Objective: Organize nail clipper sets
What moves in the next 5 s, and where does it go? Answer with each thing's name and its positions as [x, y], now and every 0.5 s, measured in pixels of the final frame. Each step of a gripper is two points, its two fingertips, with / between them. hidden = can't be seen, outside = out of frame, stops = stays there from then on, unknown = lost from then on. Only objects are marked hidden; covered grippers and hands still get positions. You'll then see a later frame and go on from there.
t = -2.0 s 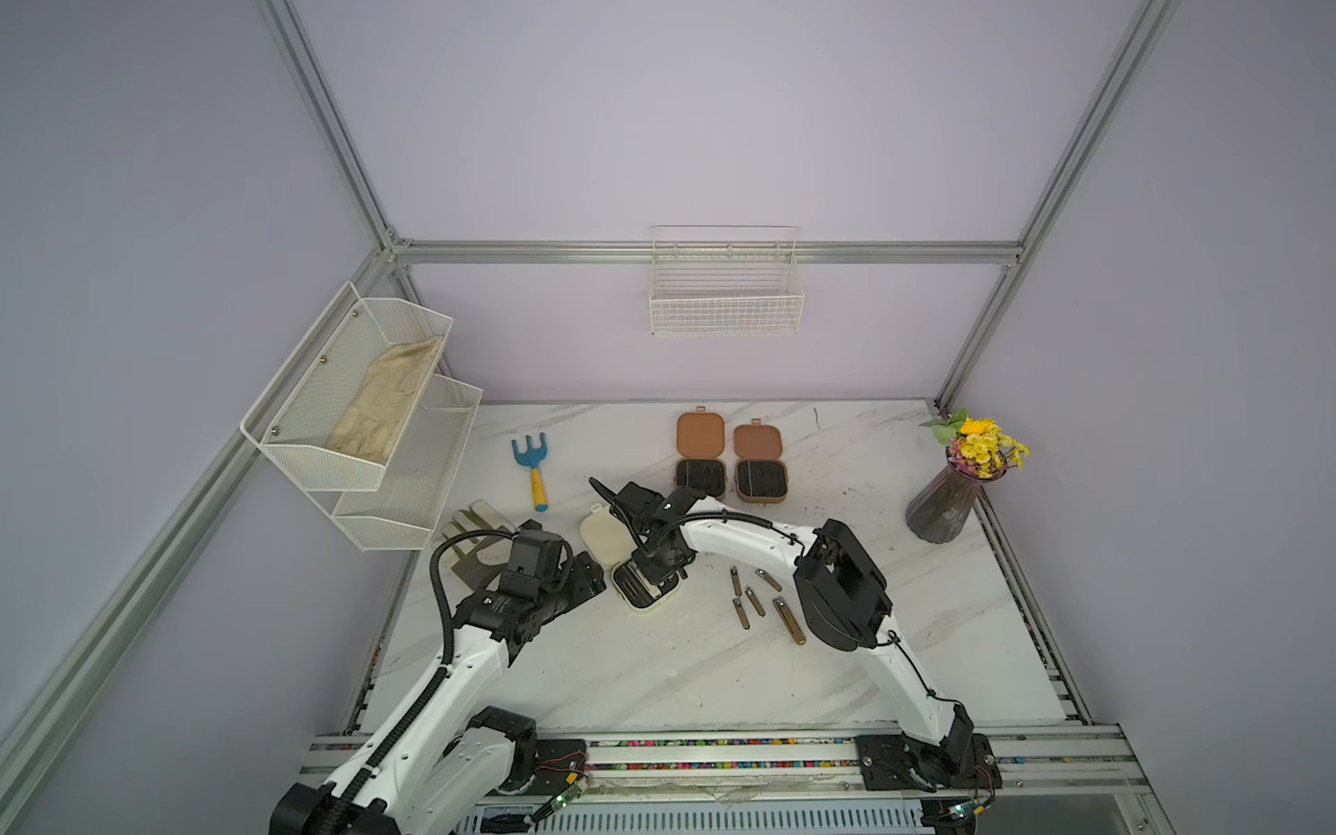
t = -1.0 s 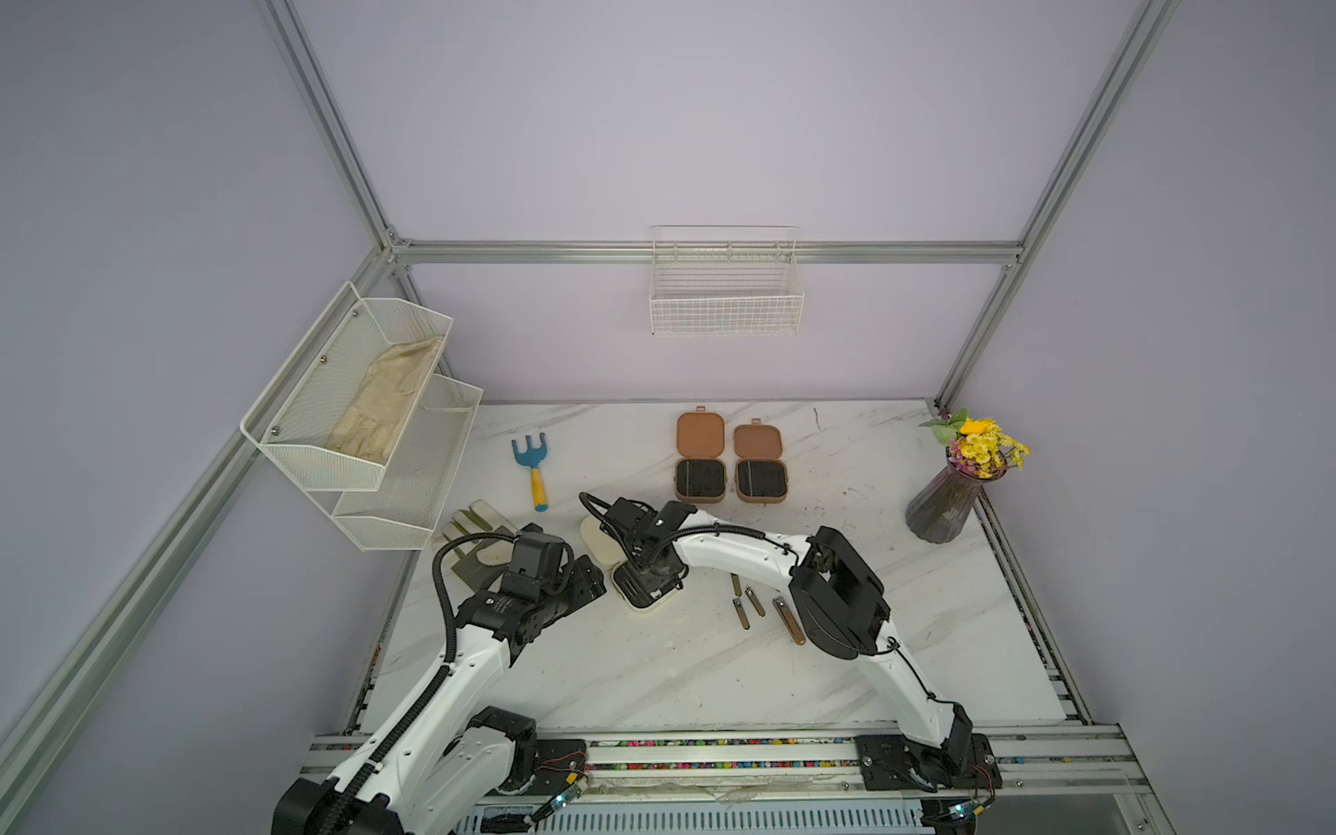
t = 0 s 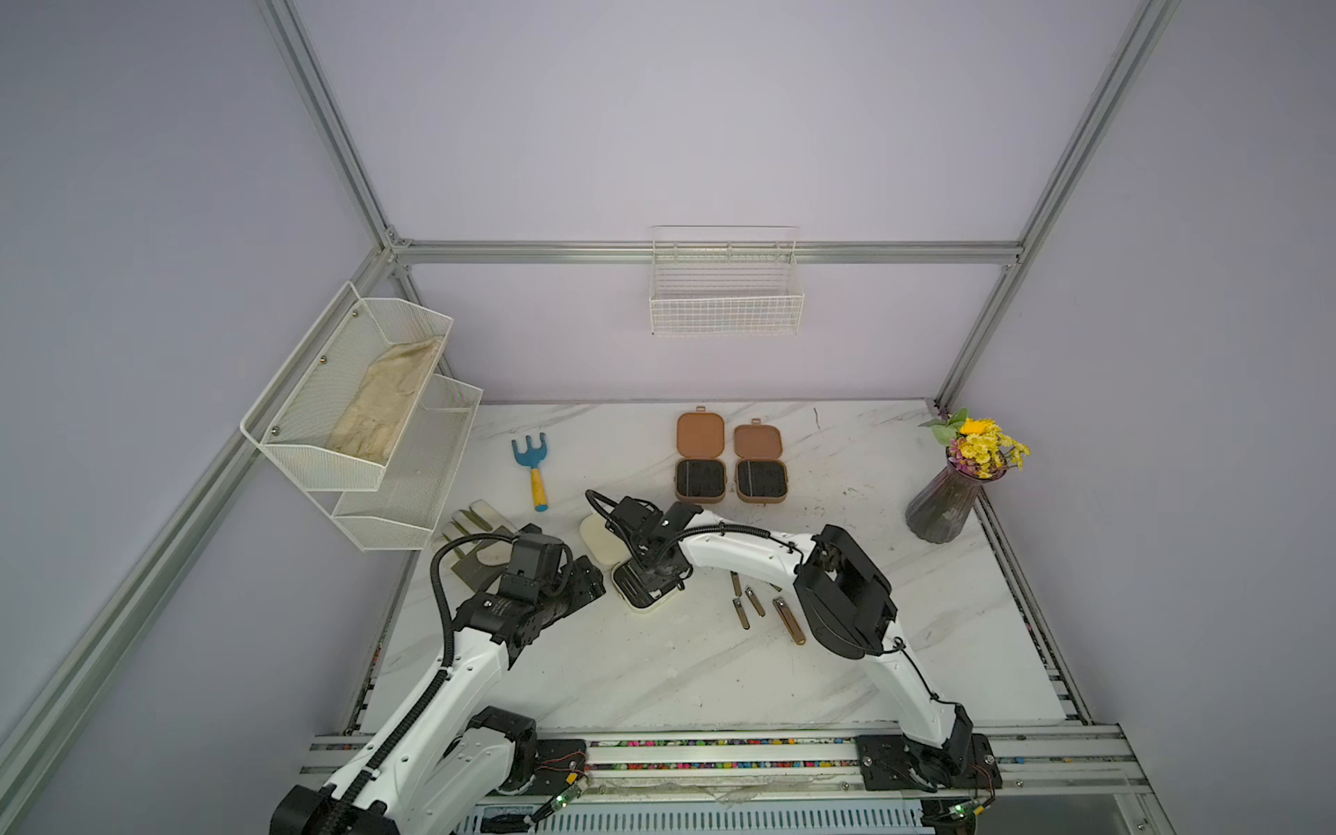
robot's left gripper: [566, 595]/[601, 574] [566, 595]/[600, 574] [565, 596]/[600, 575] [565, 596]/[600, 575] [565, 596]/[600, 575] [565, 595]/[599, 574] [565, 595]/[599, 574] [564, 596]/[599, 575] [550, 577]/[594, 557] [556, 524]/[602, 505] [583, 519]/[622, 500]
robot's right gripper: [660, 575]/[664, 572] [656, 573]/[666, 566] [659, 575]/[668, 568] [656, 571]/[663, 565] [650, 557]/[653, 554] [657, 560]/[659, 558] [657, 563]/[659, 562] [658, 563]/[659, 562] [658, 562]/[671, 555] [663, 594]/[699, 591] [658, 591]/[695, 602]

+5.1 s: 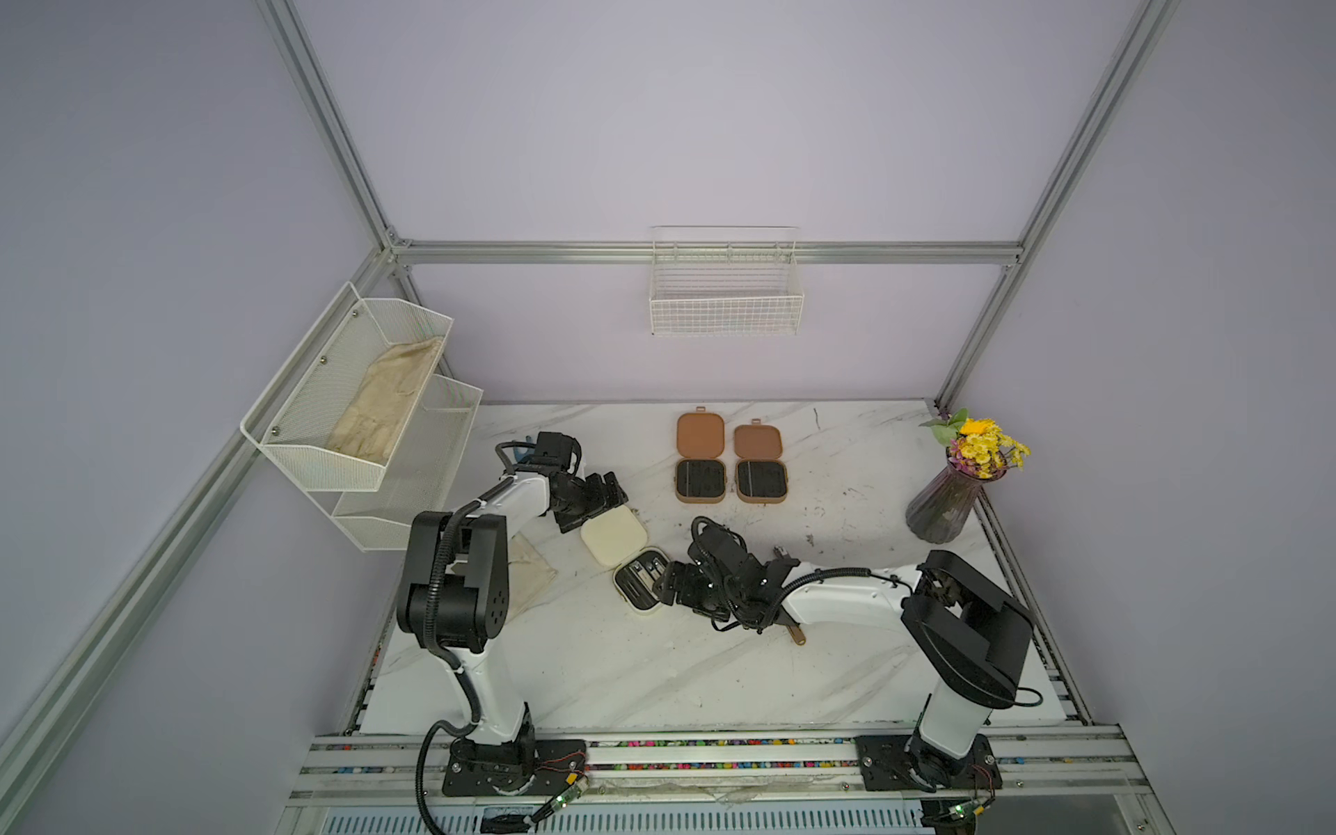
robot's left gripper: [590, 517]/[627, 497] [596, 500]/[630, 482] [597, 492]/[632, 477] [608, 545]/[642, 526] [570, 553]/[610, 533] [575, 556]/[613, 537] [586, 551]/[623, 533] [590, 549]/[626, 532] stops
robot's right gripper: [654, 588]/[691, 600] [639, 576]/[673, 590] [626, 542]/[657, 557] [630, 513]/[658, 527] [672, 544]/[703, 550] [659, 526]/[681, 528] [645, 534]/[658, 534] [644, 536]/[655, 536] stops

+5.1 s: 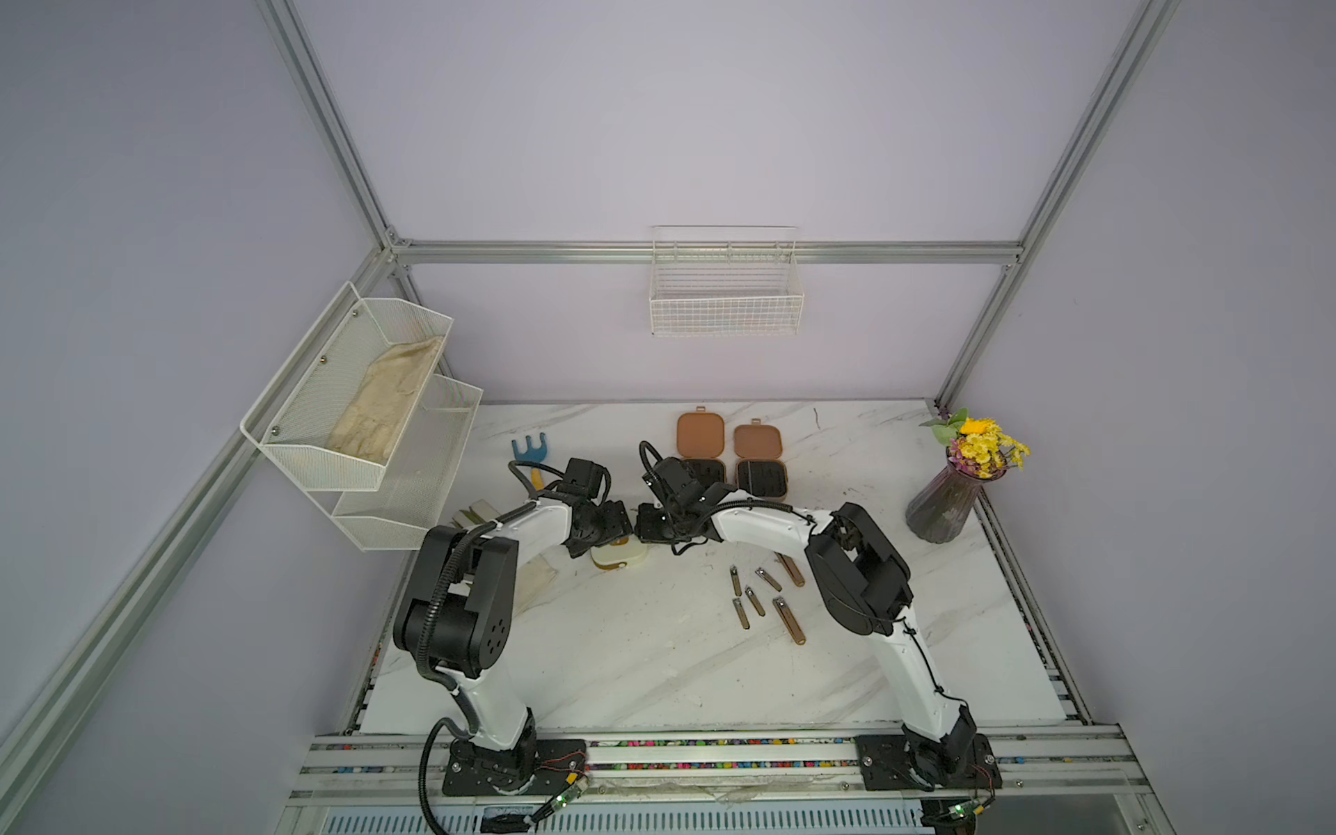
cream manicure case: [620, 539] [620, 539] [620, 539] [620, 538] [620, 536] [624, 534] [624, 534] hidden hidden hidden [605, 516]
brown manicure case: [699, 457] [699, 457] [699, 457] [699, 457] [699, 457] [699, 457] [699, 457] [699, 457] [696, 459] [697, 459] [697, 511]
robot's left gripper: [594, 543]/[629, 529] [595, 543]/[629, 529] [595, 543]/[629, 529] [596, 542]/[625, 530] [595, 538]/[629, 526] [585, 495]/[626, 483] [630, 597]/[668, 588] [614, 564]/[648, 553] [600, 548]/[634, 537] [595, 548]/[634, 537] [583, 531]/[628, 517]
robot's right gripper: [635, 533]/[647, 534] [637, 537]/[649, 540] [635, 538]/[646, 542] [636, 538]/[645, 541] [631, 540]/[648, 545] [681, 513]/[707, 511] [714, 495]/[730, 493] [712, 483]/[726, 482] [719, 485]/[727, 485] [720, 486]/[723, 486] [732, 531]/[734, 531]

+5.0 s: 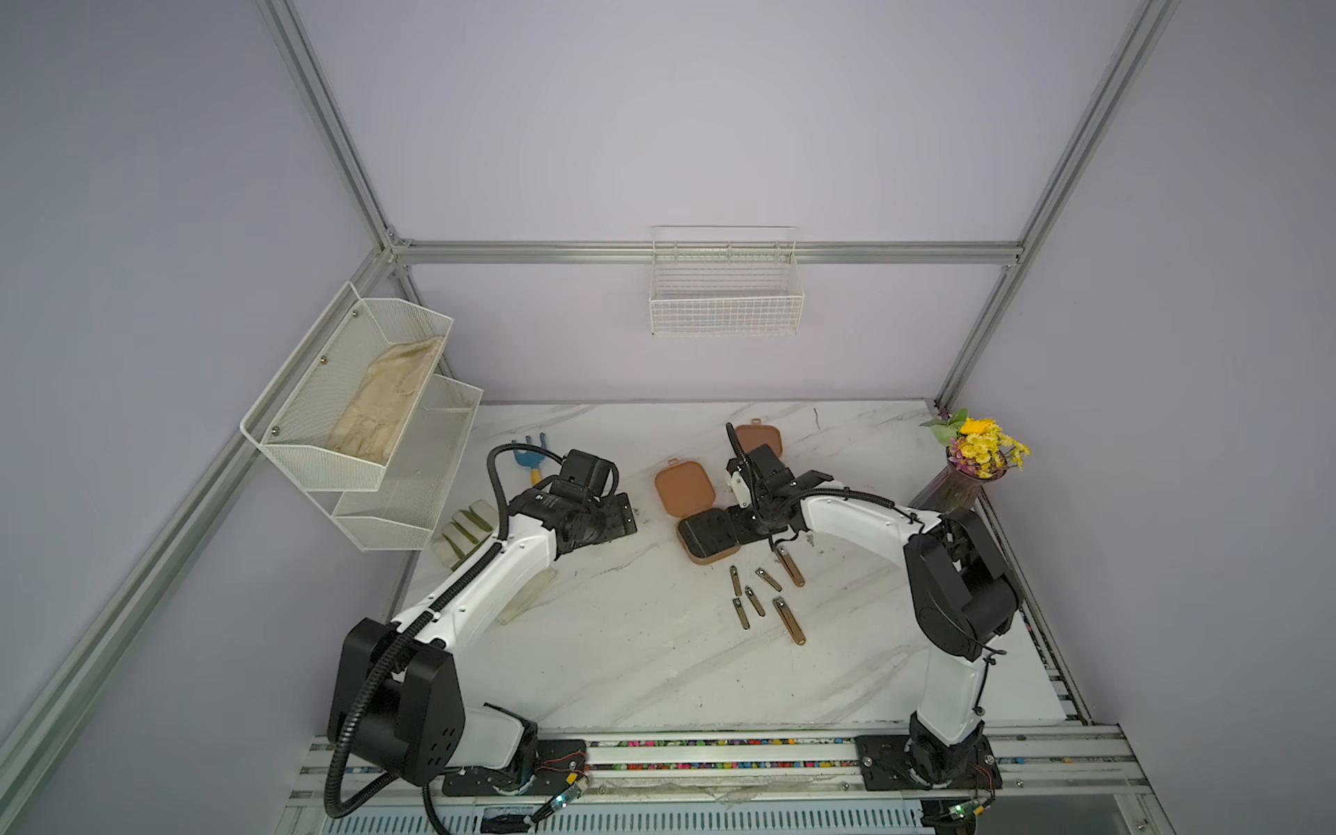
brown manicure case: [697, 511] [649, 576] [664, 564] [670, 557] stops
robot's right gripper: [732, 532]/[734, 531] [694, 577]/[695, 576] [704, 578]/[706, 576] [709, 577]/[711, 576] [718, 553]/[739, 547] [773, 615]/[801, 606] [784, 628]/[807, 622] [782, 619]/[795, 616] stops

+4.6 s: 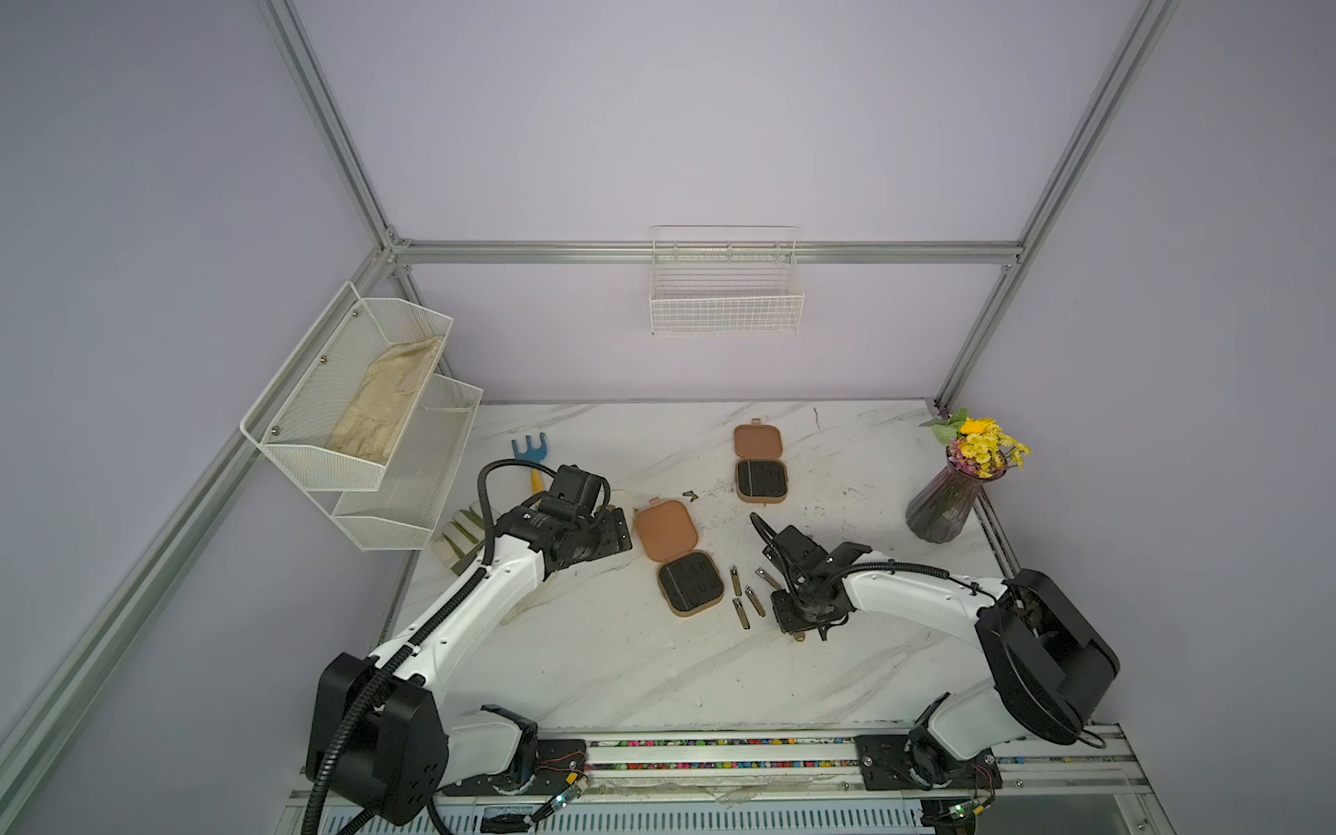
large brown nail clipper: [791, 618] [772, 605] [753, 592] [726, 586] [695, 585] stops
robot's right gripper: [785, 623]/[797, 620] [784, 621]/[793, 619] [764, 603]/[772, 600] [702, 588]/[710, 585] [682, 586]/[690, 582] stops

